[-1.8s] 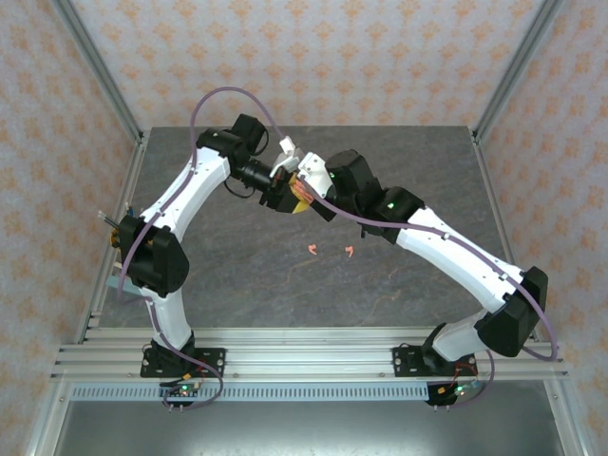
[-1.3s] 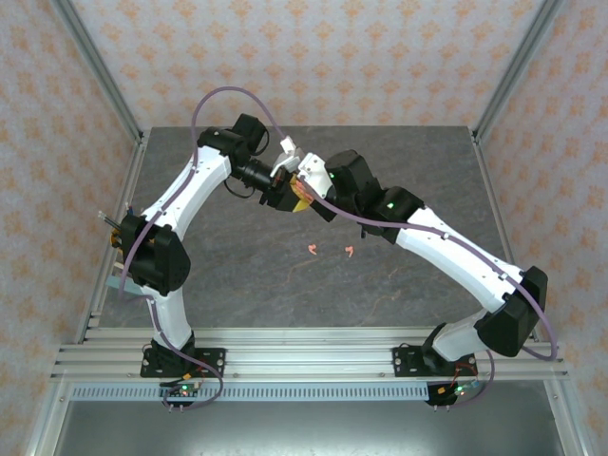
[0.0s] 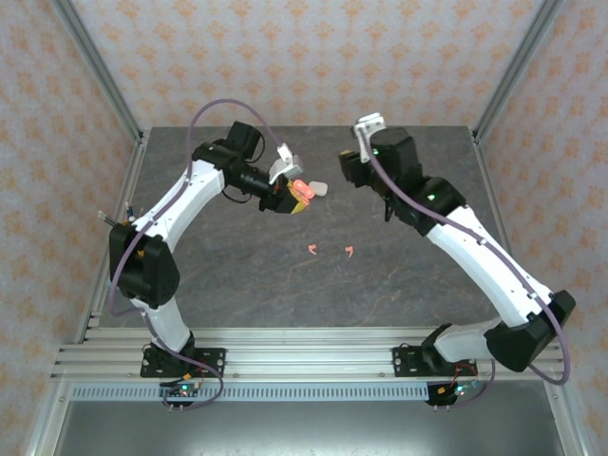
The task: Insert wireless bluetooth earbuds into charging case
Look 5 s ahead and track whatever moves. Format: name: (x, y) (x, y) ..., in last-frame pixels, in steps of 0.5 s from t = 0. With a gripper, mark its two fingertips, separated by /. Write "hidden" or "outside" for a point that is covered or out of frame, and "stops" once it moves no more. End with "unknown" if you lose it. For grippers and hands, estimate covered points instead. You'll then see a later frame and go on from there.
pink charging case: (301, 191) (290, 174) (292, 174) (287, 178) (266, 177) stops
left gripper: (306, 205)/(293, 181) (298, 181)/(283, 175) (303, 181)/(286, 178) (299, 185)/(281, 185) (279, 182)/(260, 184) stops
right gripper: (340, 155)/(345, 151) (358, 168)/(361, 164) (355, 179)/(358, 176) (346, 195)/(351, 193) (323, 223)/(335, 225) (308, 238)/(323, 238) (304, 246)/(320, 244) (305, 248)/(320, 246) (309, 247)/(320, 246) stops

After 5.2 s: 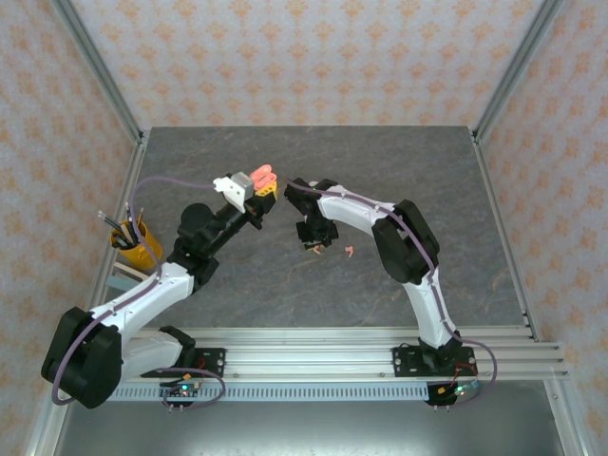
pink charging case: (263, 177) (263, 175) (264, 174) (272, 167) (280, 159) (281, 152) stops
pink earbud: (316, 249) (317, 241) (327, 223) hidden hidden hidden hidden hidden hidden hidden hidden
left gripper: (275, 182)/(257, 185) (276, 180)/(258, 183) (276, 180)/(258, 182) (284, 174)/(266, 176) (293, 165)/(275, 166) (293, 160)/(275, 161) stops
right gripper: (313, 247)/(319, 246) (313, 239)/(320, 238) (323, 220)/(329, 219) (323, 158)/(326, 153) (307, 132)/(311, 127) (288, 144)/(292, 140) (279, 148)/(283, 143) (276, 150)/(280, 145) (275, 151)/(279, 146) (274, 154)/(278, 149) (274, 157)/(277, 152)

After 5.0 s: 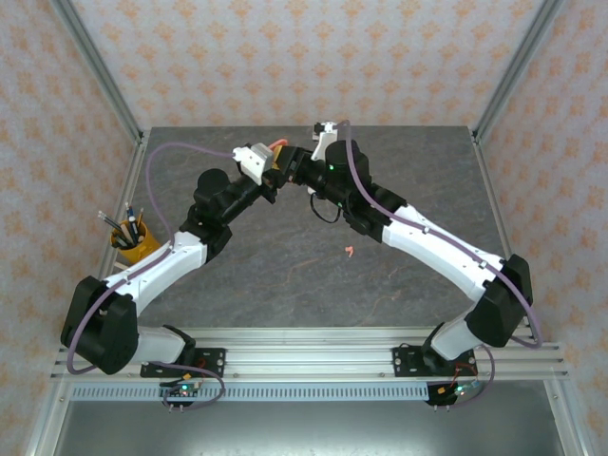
right gripper: (274, 157)/(277, 152) (275, 158)/(278, 153) (275, 160)/(278, 155) (276, 161)/(279, 156) (276, 163)/(280, 158) (275, 163)/(279, 156) (275, 163)/(280, 154) (303, 157)/(309, 147) (331, 188)/(338, 181) (339, 226)/(351, 224) (340, 238)/(355, 237)

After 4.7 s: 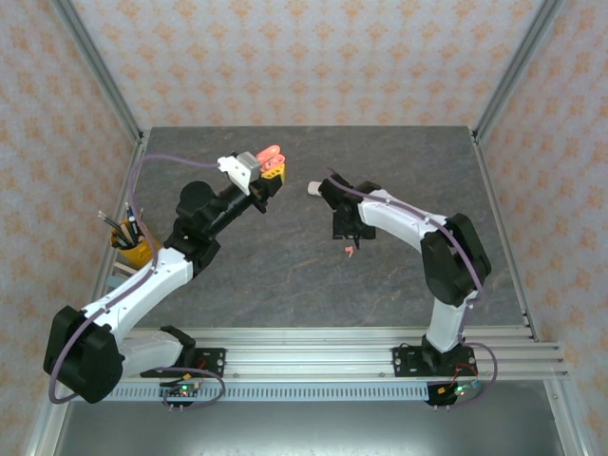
right gripper: (340, 237)/(355, 237) (339, 239)/(355, 238) (340, 243)/(356, 242) (341, 247)/(355, 246) (343, 248)/(354, 247) (345, 249)/(353, 248) (347, 250)/(353, 249) (348, 250)/(354, 249) (349, 251)/(356, 250) (350, 242)/(357, 241) (351, 226)/(357, 225)

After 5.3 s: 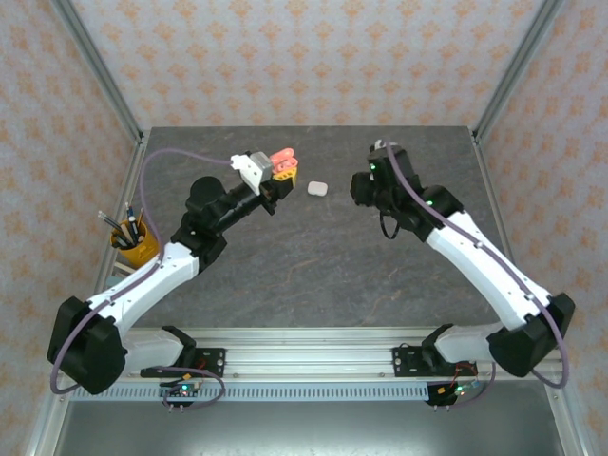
pink charging case: (284, 161) (300, 161) (305, 159) (305, 158) (305, 158) (305, 158) (306, 158) (307, 159) (307, 159) (307, 159) (310, 165)
pink earbud: (281, 166) (297, 167) (302, 165) stops
left gripper: (296, 167)/(278, 168) (312, 169)/(294, 168) (316, 167)/(298, 166) (316, 166)/(298, 165) (316, 166)/(298, 165) (316, 166)/(298, 165) (317, 167)/(299, 166) (318, 167)/(300, 166) (318, 167)/(300, 166) (318, 167)/(300, 166) (321, 171)/(303, 169)
right gripper: (352, 192)/(356, 188) (342, 144)/(345, 138) (324, 140)/(327, 134) (312, 151)/(315, 145) (310, 156)/(313, 150) (309, 158)/(312, 153) (307, 162)/(311, 156) (309, 162)/(313, 156) (311, 160)/(315, 150) (312, 131)/(315, 121) (305, 140)/(307, 131)

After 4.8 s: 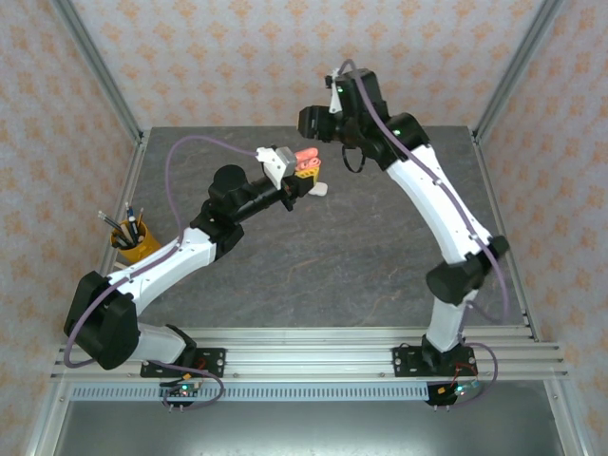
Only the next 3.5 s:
pink charging case: (307, 159) (315, 174) (318, 173) (323, 224) stops
left gripper: (318, 167)/(300, 166) (326, 178)/(307, 174) (328, 178)/(310, 174) (333, 224)/(313, 222) (339, 227)/(303, 229) (301, 223)/(262, 224) (262, 219)/(221, 219) (223, 216)/(181, 214)
right gripper: (299, 128)/(302, 119) (313, 159)/(315, 150) (357, 177)/(361, 169) (361, 194)/(365, 187) (360, 192)/(364, 185) (377, 199)/(397, 200) (393, 206)/(430, 214) (409, 214)/(463, 229)

